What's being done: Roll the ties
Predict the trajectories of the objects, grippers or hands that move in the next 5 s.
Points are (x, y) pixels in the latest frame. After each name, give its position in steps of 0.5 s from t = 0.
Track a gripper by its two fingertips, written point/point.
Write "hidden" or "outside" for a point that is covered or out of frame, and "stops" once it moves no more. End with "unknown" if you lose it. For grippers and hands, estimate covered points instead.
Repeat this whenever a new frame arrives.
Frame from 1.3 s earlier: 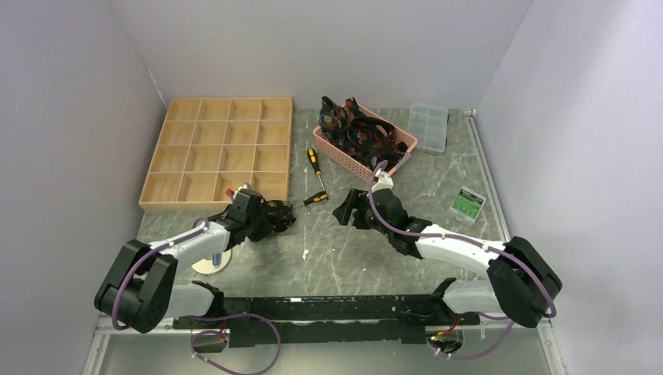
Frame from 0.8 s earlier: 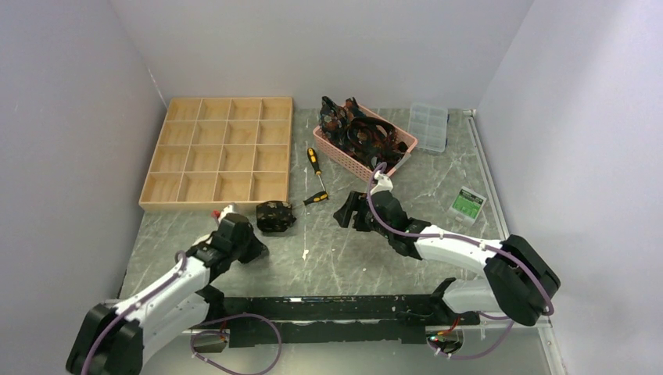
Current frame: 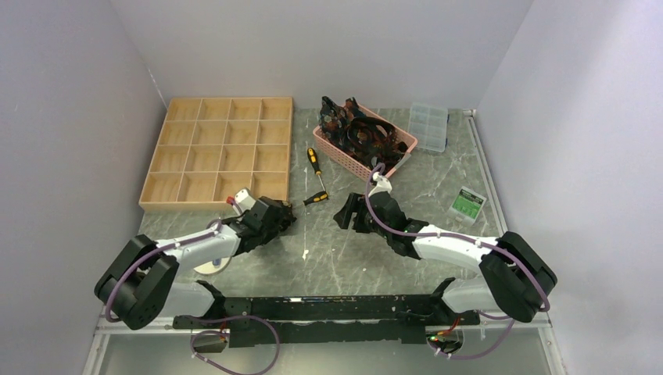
rolled dark patterned tie: (275, 215) (275, 215) (275, 215) (275, 215) (274, 216) (274, 217) (275, 218) (278, 219) (279, 214) (280, 206) (278, 175)
robot's left gripper: (274, 229)/(274, 229) (273, 227)/(273, 227) (254, 248)/(261, 243) (238, 225)/(259, 208) (253, 223)/(271, 208) (261, 221)/(276, 207) (267, 220)/(281, 208) (271, 223)/(283, 213) (277, 221)/(282, 217) (276, 218)/(281, 213) (275, 175)/(281, 172)
robot's right gripper: (335, 216)/(354, 218) (331, 223)/(349, 224) (293, 206)/(311, 206) (282, 209)/(301, 208) (285, 217)/(303, 216) (285, 217)/(302, 216) (285, 216)/(302, 216) (286, 216)/(302, 216) (286, 216)/(302, 216) (296, 217)/(313, 218) (316, 217)/(333, 217)

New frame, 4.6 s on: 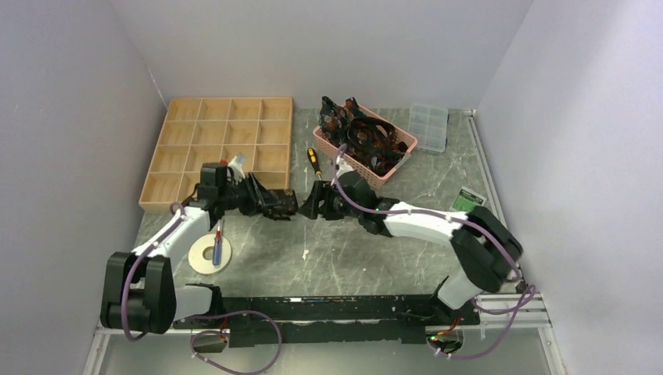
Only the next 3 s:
rolled dark patterned tie: (280, 204) (277, 176) (270, 183) (262, 188) stops
robot's left gripper: (275, 206)/(280, 202) (277, 178)/(283, 175) (266, 183)/(272, 180) (260, 192)/(267, 191) (253, 194)/(273, 191) (247, 176)/(269, 173) (229, 191)/(255, 182)
robot's right gripper: (300, 210)/(317, 211) (321, 219)/(338, 219) (326, 219)/(343, 218) (328, 219)/(345, 218) (328, 219)/(345, 219) (328, 219)/(346, 218) (356, 204)/(382, 202)

